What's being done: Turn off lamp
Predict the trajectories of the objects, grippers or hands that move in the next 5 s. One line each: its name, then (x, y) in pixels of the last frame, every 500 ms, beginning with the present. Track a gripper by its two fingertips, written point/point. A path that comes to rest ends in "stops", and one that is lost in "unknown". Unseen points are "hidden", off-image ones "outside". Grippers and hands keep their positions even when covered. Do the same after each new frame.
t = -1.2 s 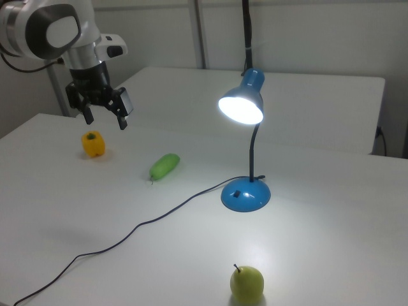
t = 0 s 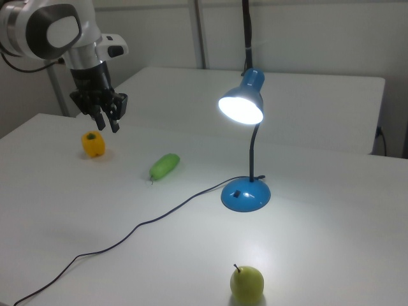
gripper: (117, 130)/(104, 128) (113, 130)/(108, 130) (110, 130)/(110, 130) (110, 132)/(110, 132) (114, 156)/(114, 155) (134, 180)/(134, 180) (160, 186)/(160, 186) (191, 185)/(191, 185) (210, 182)/(209, 182) (225, 185)/(225, 185) (236, 188)/(236, 188)

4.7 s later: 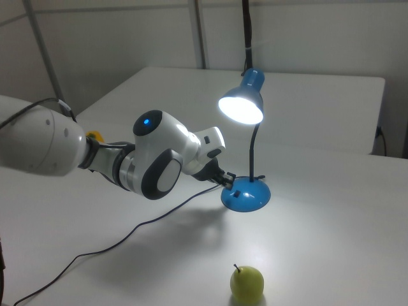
gripper: (231, 187)/(231, 187) (238, 187)/(238, 187) (238, 188)/(238, 188) (238, 191)/(238, 190) (238, 192)/(238, 192) (237, 193)/(237, 193) (224, 204)/(224, 204) (190, 195)/(187, 194) (157, 163)/(133, 151) (121, 130)/(96, 116) (105, 130)/(79, 121)

